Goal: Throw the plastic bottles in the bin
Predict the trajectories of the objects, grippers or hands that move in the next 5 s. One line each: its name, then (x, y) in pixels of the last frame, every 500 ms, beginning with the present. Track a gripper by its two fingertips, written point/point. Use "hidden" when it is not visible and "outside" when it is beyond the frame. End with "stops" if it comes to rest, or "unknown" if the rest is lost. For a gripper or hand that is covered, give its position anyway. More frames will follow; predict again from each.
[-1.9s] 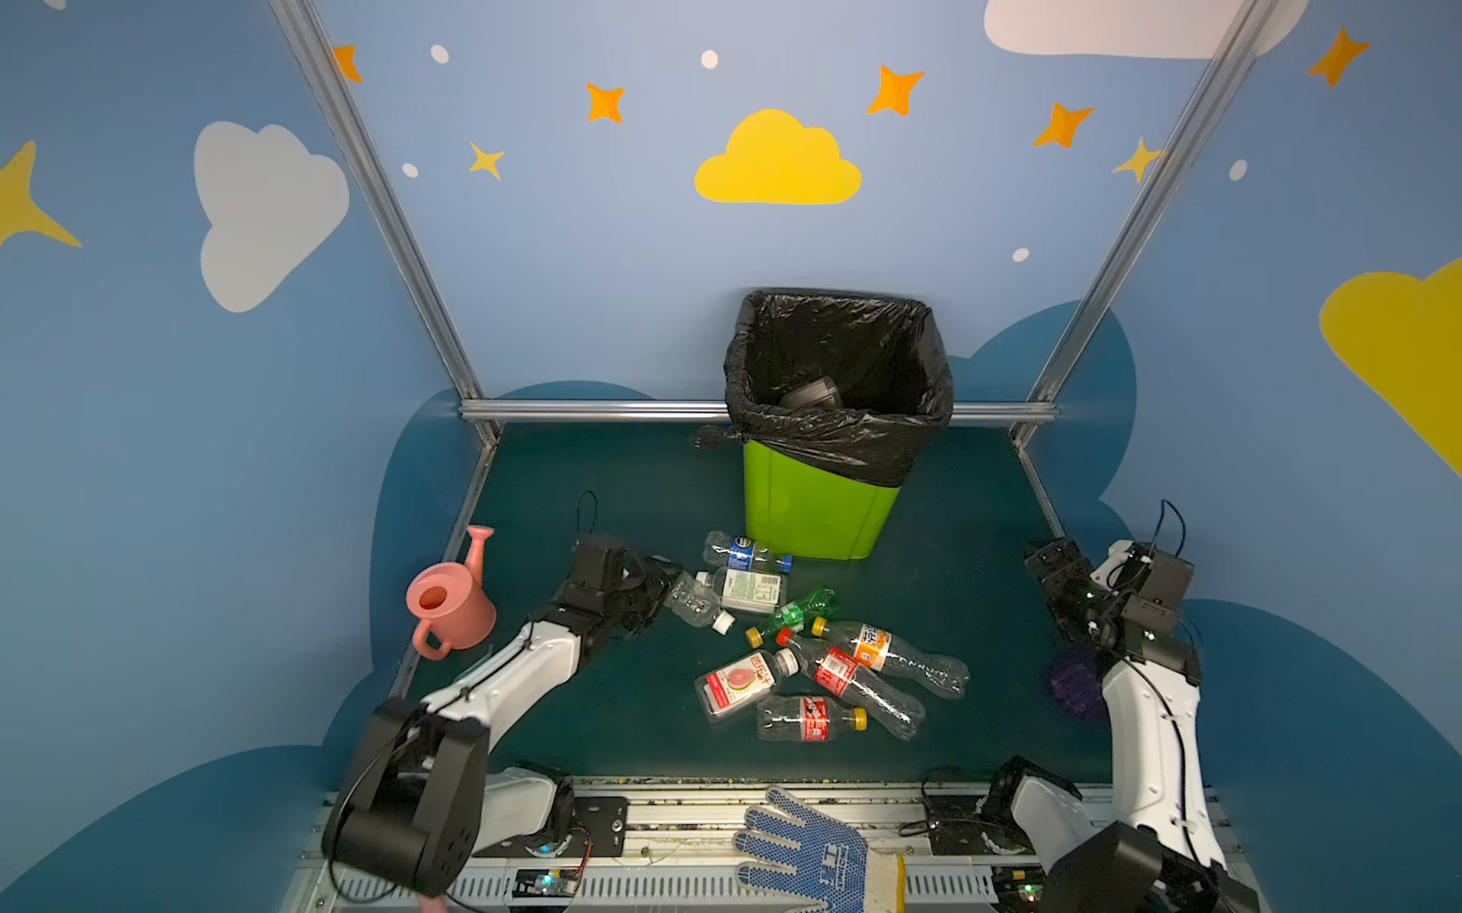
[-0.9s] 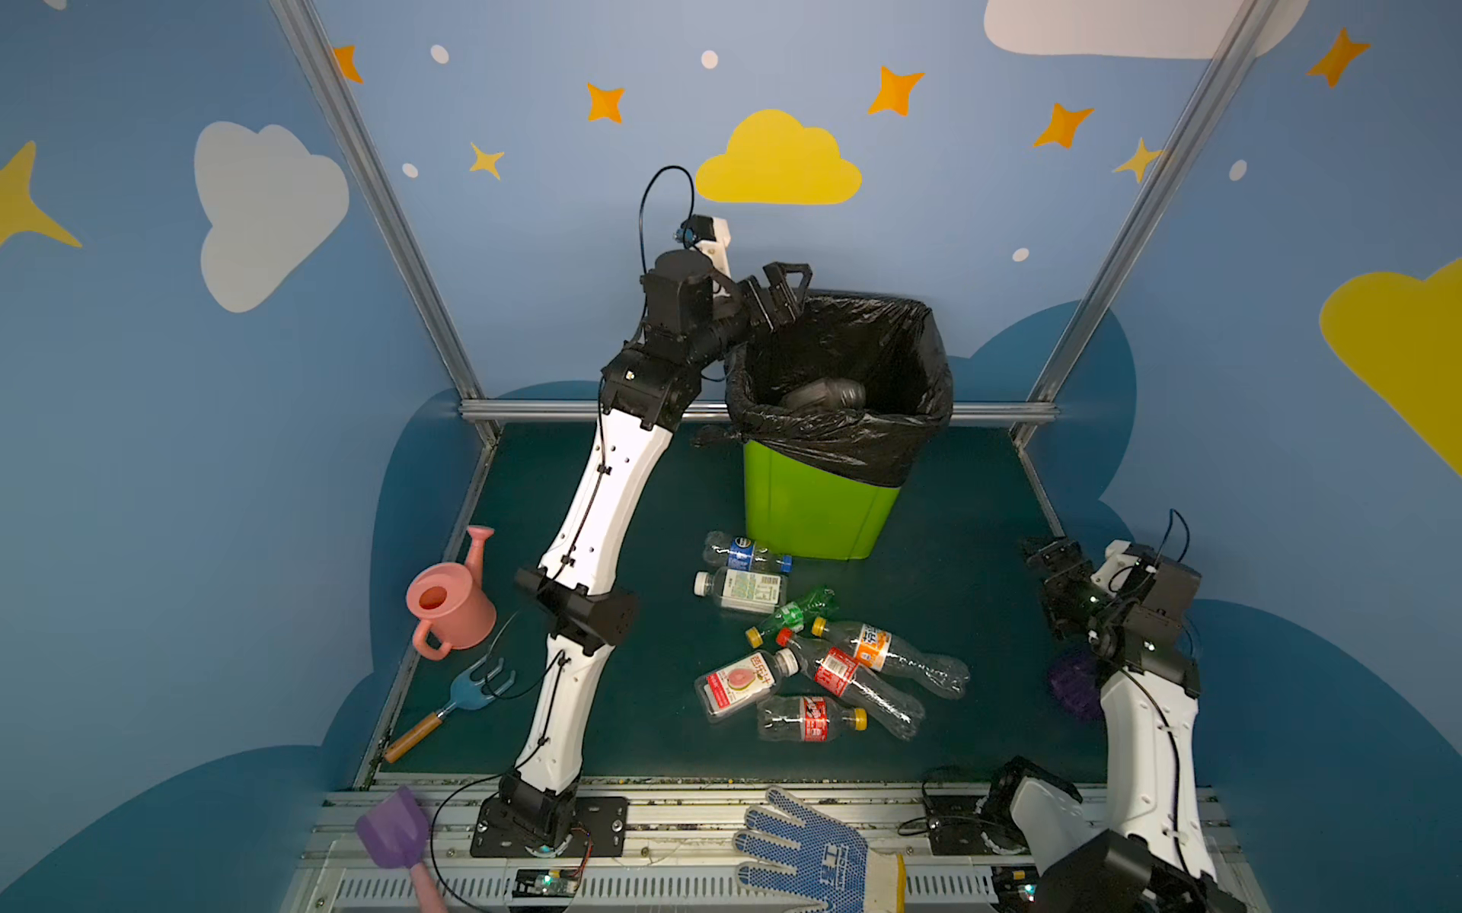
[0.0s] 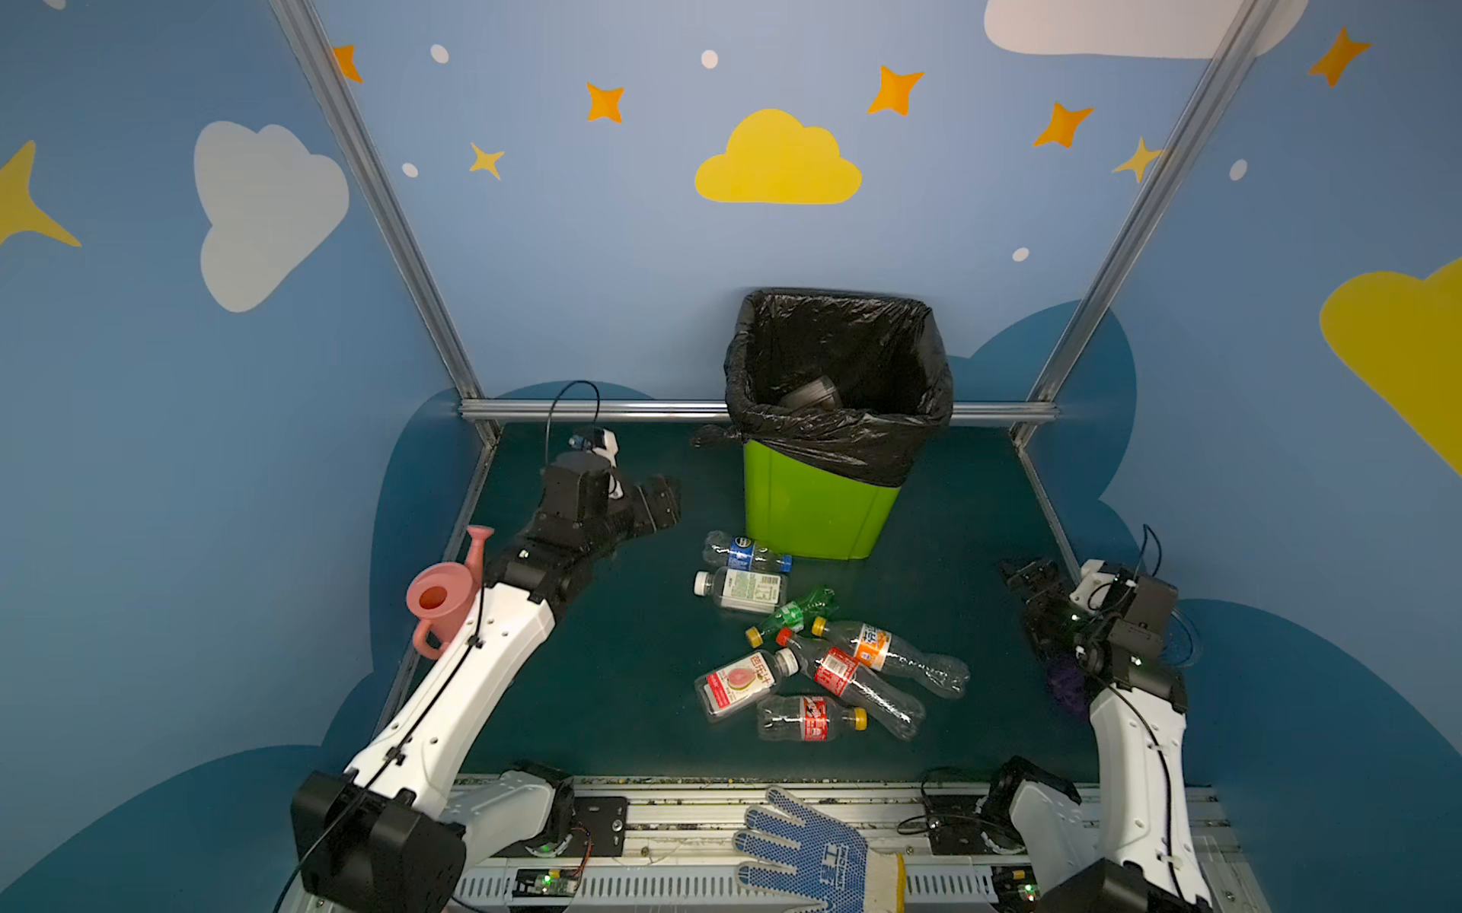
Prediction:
red-and-white label bottle with white cap: (742, 682) (742, 682) (742, 682) (742, 682) (736, 682) (719, 688) (697, 680) (677, 670) (669, 666) (667, 645) (587, 490)
left gripper: (679, 482)/(674, 509) (745, 639)/(724, 676) (755, 661)/(731, 669) (765, 683)/(739, 663) (754, 694)/(729, 666) (730, 704)/(705, 676) (715, 691)/(678, 669) (704, 675)/(652, 659) (699, 669)/(642, 655) (692, 643)/(638, 638) (620, 485)/(570, 498)

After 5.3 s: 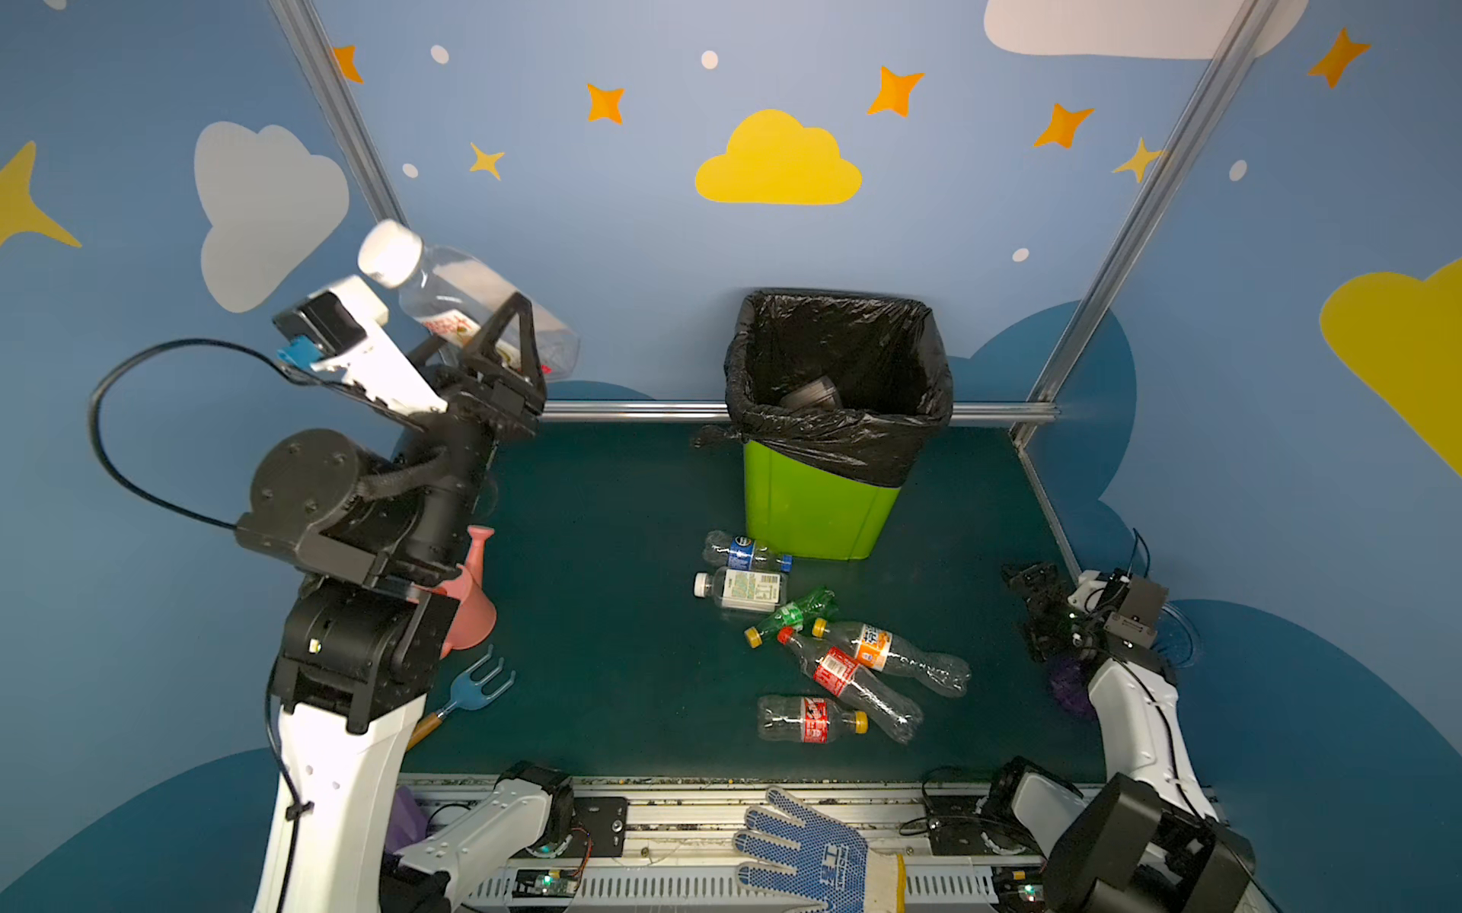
red-and-white label bottle with white cap: (473, 304) (666, 352) (859, 399) stops
red-label bottle with yellow cap: (811, 719) (811, 719) (811, 719) (811, 719) (811, 719) (811, 719) (811, 721) (811, 725) (803, 728) (774, 605) (811, 483)
left gripper: (521, 294)/(475, 326) (626, 278)/(562, 294) (731, 262)/(649, 262) (645, 446)/(625, 471) (603, 551)/(614, 585) (601, 567)/(614, 600) (601, 566)/(614, 600) (599, 568)/(614, 600) (599, 572)/(613, 604) (599, 575)/(612, 607) (605, 565)/(619, 600)
right gripper: (1005, 573)/(1028, 637) (1005, 574)/(1026, 636) (1005, 575)/(1023, 635) (944, 574)/(974, 622) (864, 620)/(903, 656) (801, 696)/(842, 721) (773, 729)/(814, 750) (776, 713)/(791, 757) (769, 706)/(774, 752) (740, 584)/(752, 625) (784, 445)/(806, 485)

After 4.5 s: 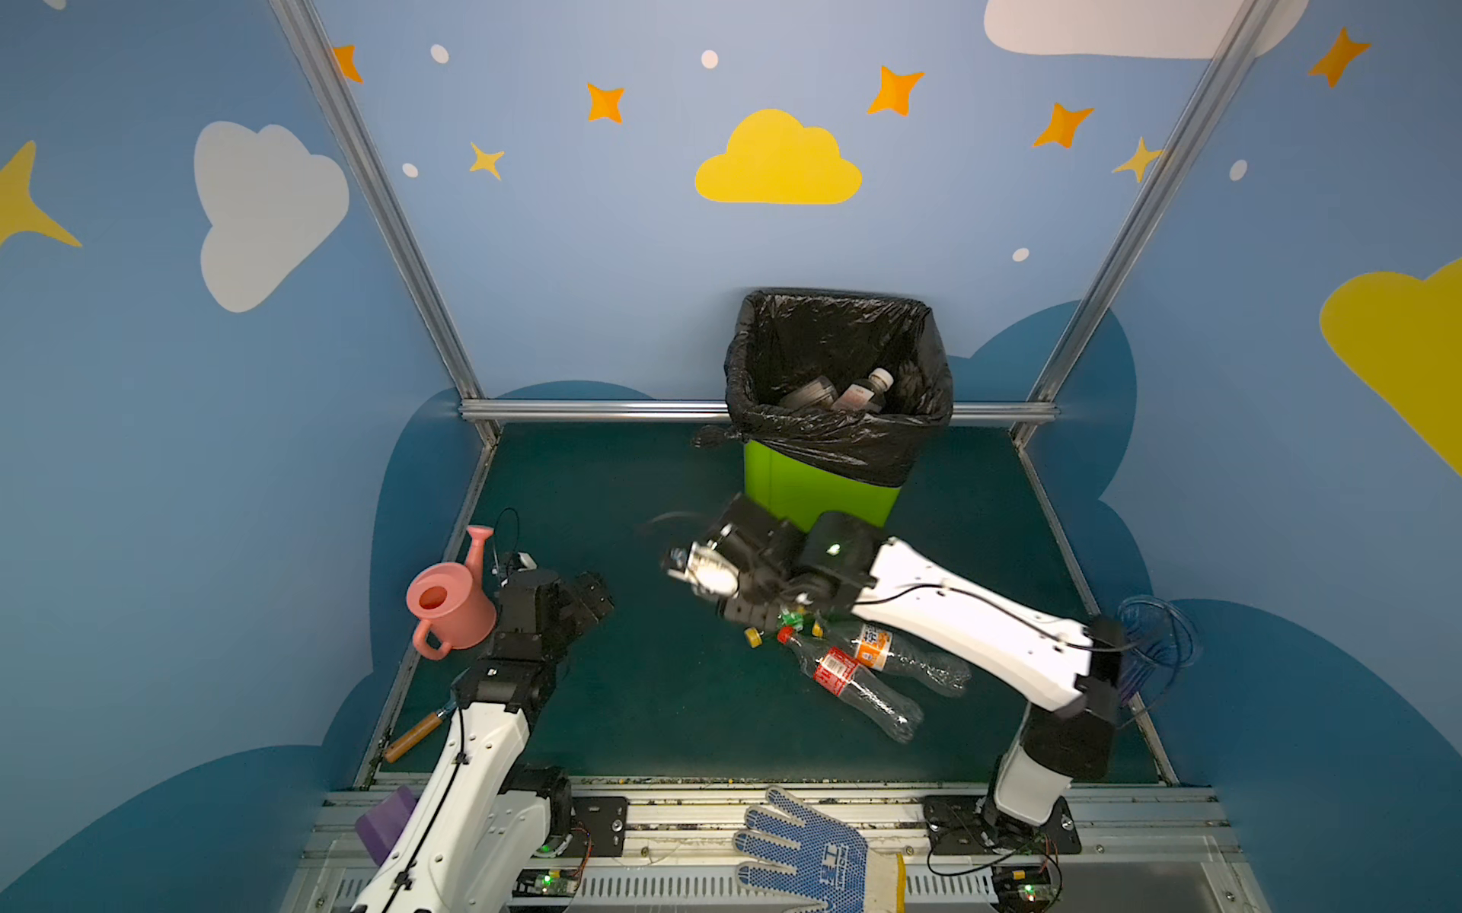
red-label bottle with yellow cap: (774, 605) (811, 483) (841, 386) hidden hidden hidden hidden hidden hidden hidden hidden
tall cola bottle with red cap: (852, 685) (852, 685) (852, 685) (852, 685) (852, 685) (849, 688) (846, 691) (842, 695) (837, 700) (842, 587) (849, 445)
left gripper: (599, 575)/(612, 607) (605, 565)/(619, 600) (612, 556)/(626, 593) (627, 559)/(639, 598) (627, 567)/(638, 604) (624, 571)/(636, 608) (621, 575)/(634, 611) stops
right gripper: (740, 584)/(752, 625) (784, 445)/(806, 485) (875, 308)/(928, 324) (967, 324)/(1019, 353) (879, 567)/(912, 610) (847, 642)/(882, 662) (827, 671)/(863, 667) (811, 695)/(847, 672) (811, 698)/(846, 677) (818, 590)/(855, 576) (827, 455)/(867, 449)

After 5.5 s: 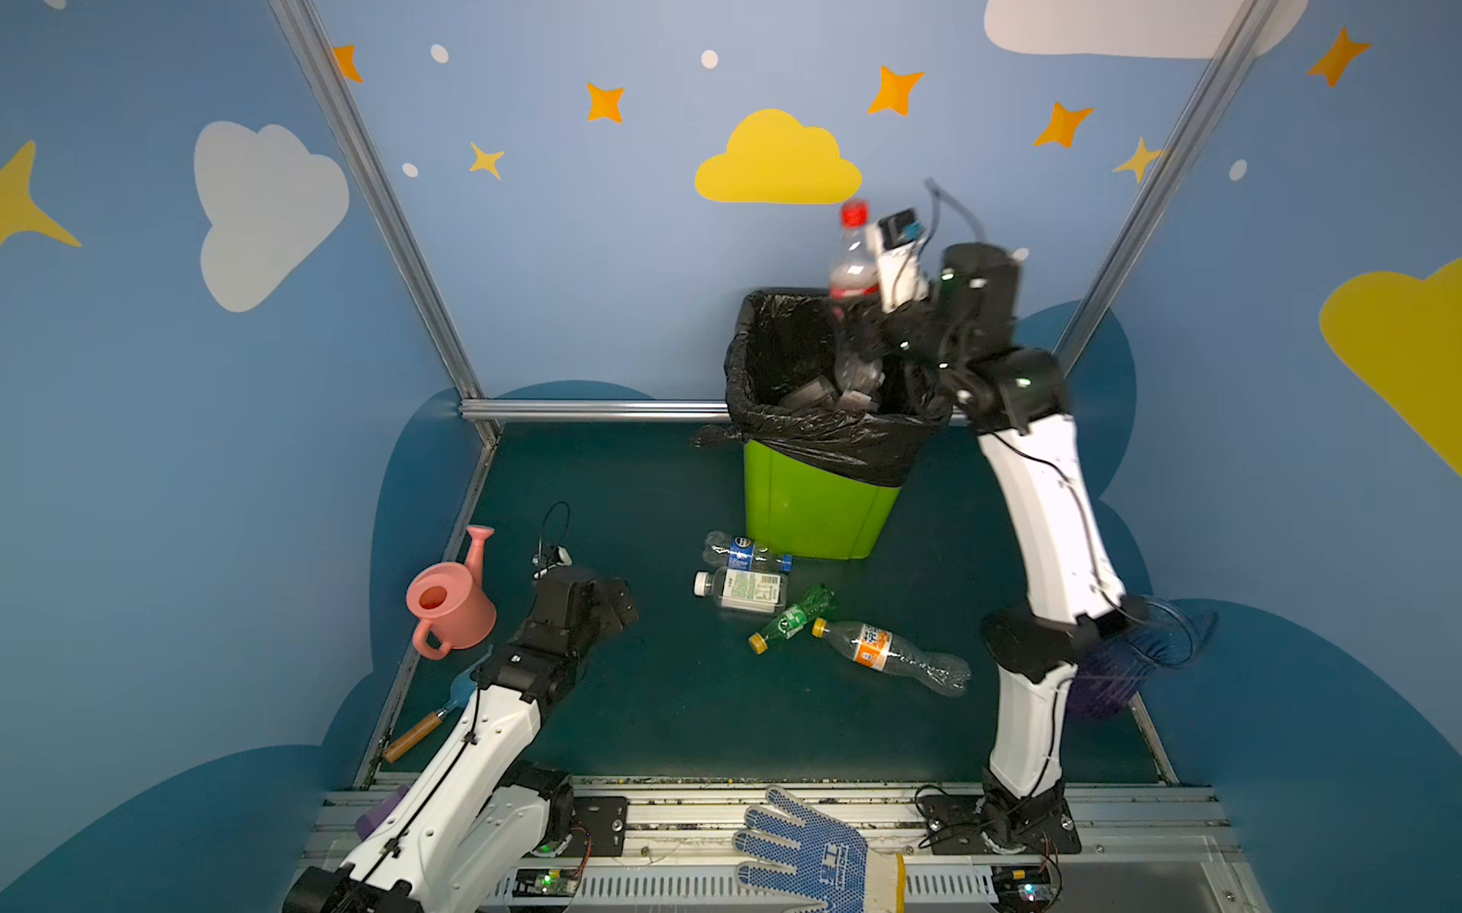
tall orange-label bottle: (893, 655) (893, 655) (893, 655) (893, 655) (893, 655) (891, 651) (904, 659) (916, 667) (1012, 521) (1072, 352) (942, 297)
green bottle with yellow cap: (795, 619) (795, 619) (795, 619) (795, 619) (795, 619) (793, 619) (797, 619) (822, 641) stops
left gripper: (626, 582)/(637, 619) (631, 582)/(642, 619) (678, 579)/(676, 615) (730, 583)/(717, 624) (753, 587)/(736, 630) (754, 589)/(734, 632) (750, 595)/(727, 639) (746, 598)/(723, 641) (732, 596)/(711, 638) (715, 593)/(699, 635) (701, 595)/(690, 636)
right gripper: (836, 320)/(880, 322) (1094, 237)/(1215, 201) (1014, 444)/(1065, 470) (962, 581)/(993, 646) (930, 631)/(963, 707) (912, 641)/(944, 715) (918, 633)/(943, 697) (926, 632)/(957, 691) (1017, 478)/(1054, 527) (1072, 301)/(1116, 342) (990, 221)/(1043, 248)

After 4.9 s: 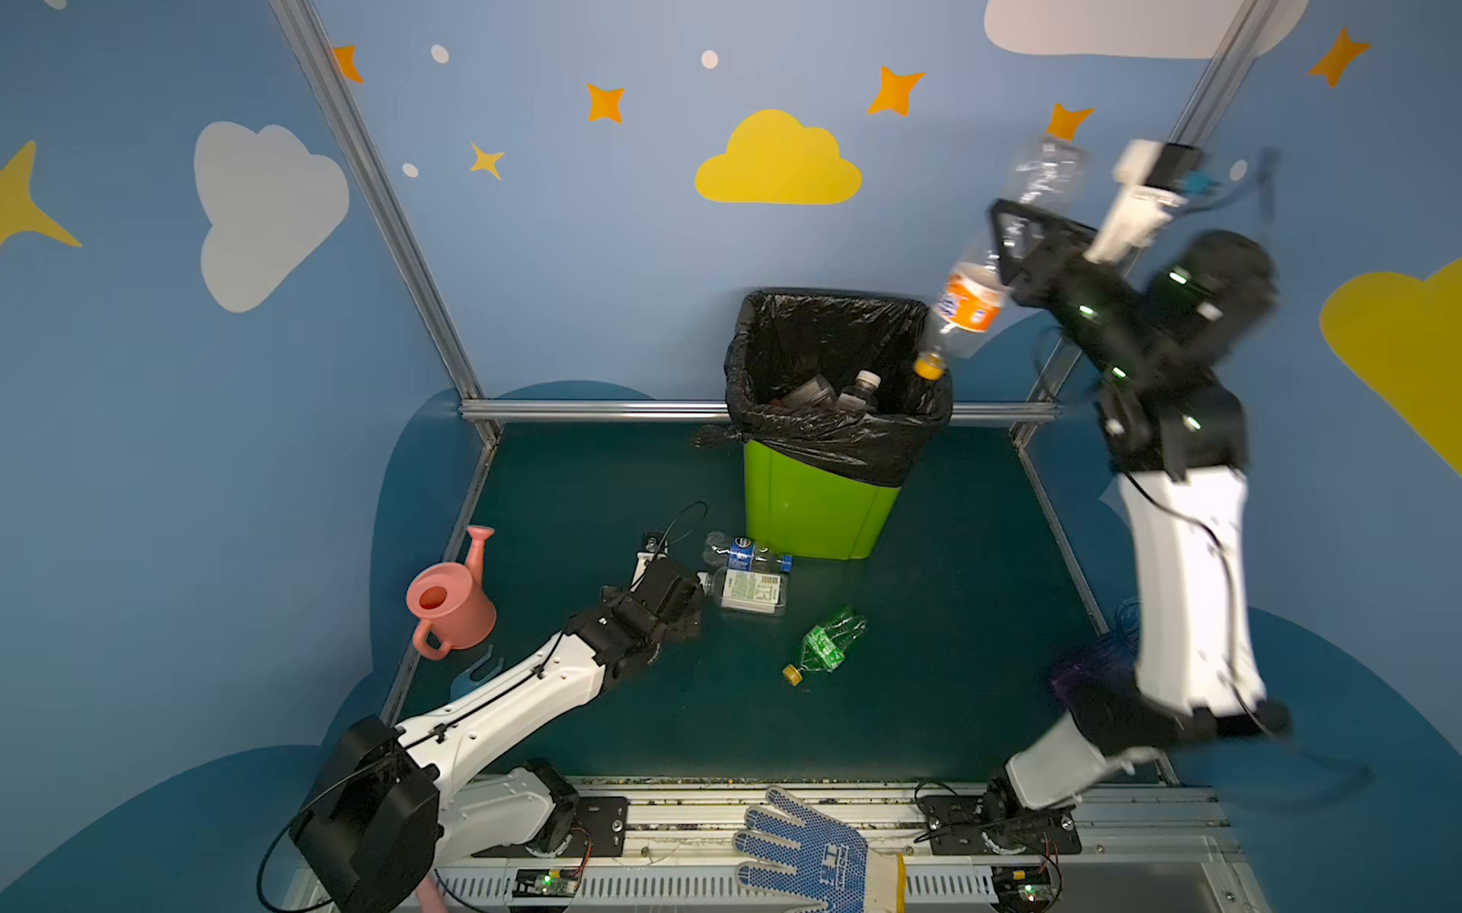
tall orange-label bottle: (998, 260) (788, 397) stops
green bottle with yellow cap: (827, 646) (827, 646) (827, 646) (827, 646) (827, 646) (827, 646) (829, 650) (853, 616) (984, 509) (1079, 347) (817, 361)
left gripper: (704, 593)/(692, 635) (694, 598)/(685, 639) (713, 605)/(699, 646) (708, 603)/(694, 642) (697, 613)/(684, 652) (697, 614)/(683, 653) (695, 616)/(681, 653) (685, 618)/(675, 653) (679, 615)/(672, 649) (682, 603)/(677, 638) (691, 592)/(686, 628)
right gripper: (998, 205)/(1049, 240) (969, 262)/(1028, 272) (996, 354)/(1039, 365) (934, 522)/(971, 569) (859, 585)/(907, 641) (827, 600)/(872, 650) (818, 617)/(862, 659) (844, 587)/(884, 626) (979, 482)/(1014, 519) (1090, 320)/(1124, 350) (894, 323)/(932, 343)

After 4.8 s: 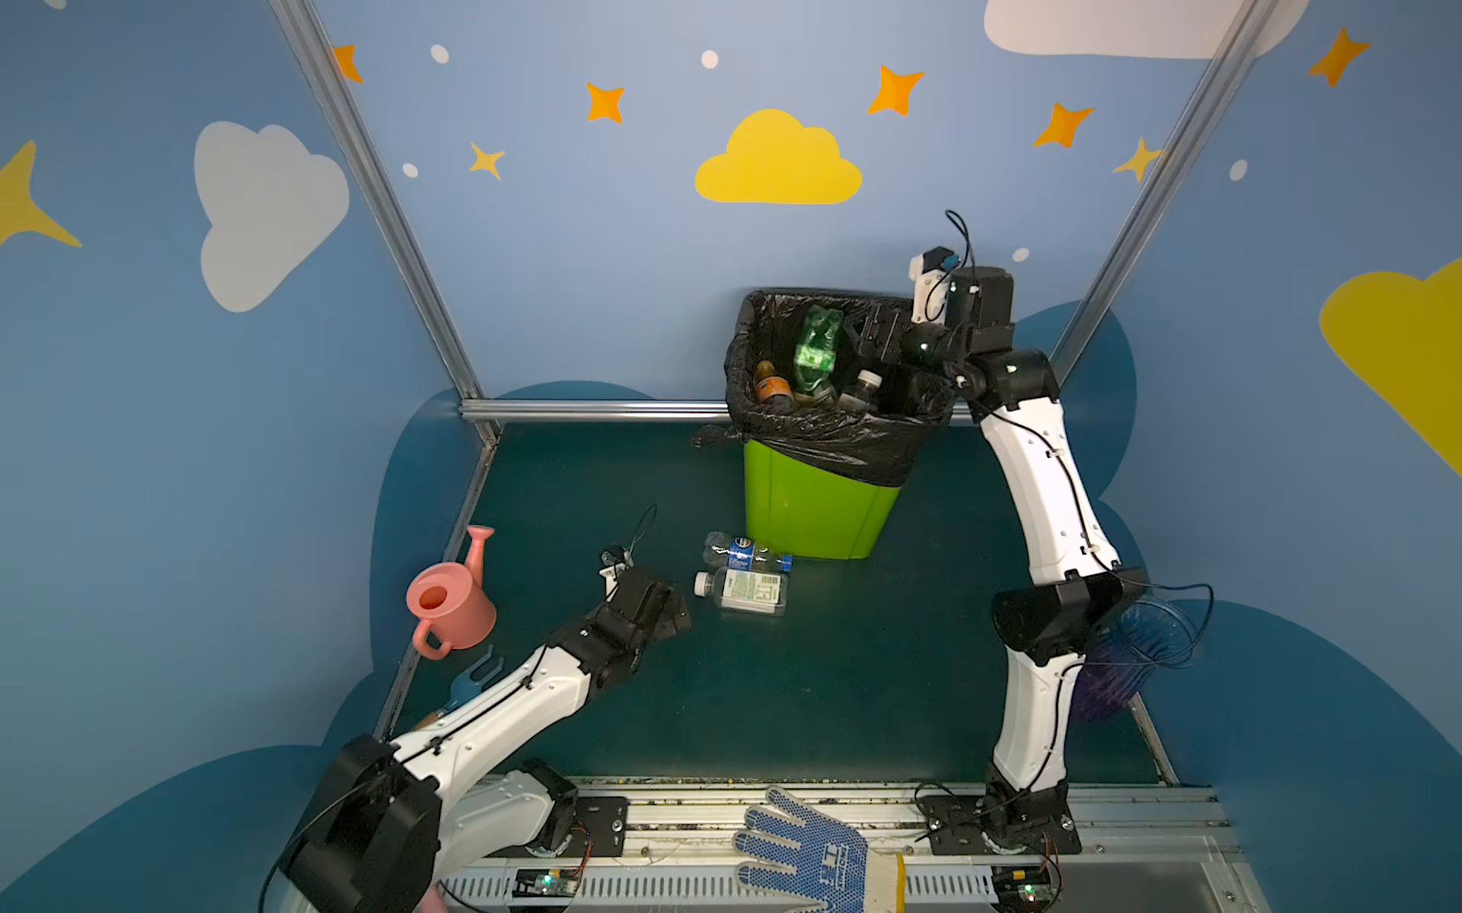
green bottle with yellow cap: (818, 352) (815, 379) stops
square bottle with pale label: (742, 591) (742, 591) (742, 591) (742, 592) (742, 593) (741, 593) (728, 610) (720, 624) stops
left gripper: (688, 596)/(683, 632) (699, 584)/(691, 619) (737, 569)/(716, 603) (758, 566)/(728, 606) (757, 572)/(724, 623) (752, 577)/(721, 631) (719, 593)/(688, 650) (700, 606)/(672, 664) (704, 608)/(680, 665) (709, 606)/(691, 660) (715, 604)/(702, 655)
right gripper: (854, 320)/(891, 342) (972, 329)/(1015, 346) (1015, 441)/(1051, 478) (1013, 530)/(1042, 588) (1014, 557)/(1044, 624) (1016, 568)/(1044, 639) stops

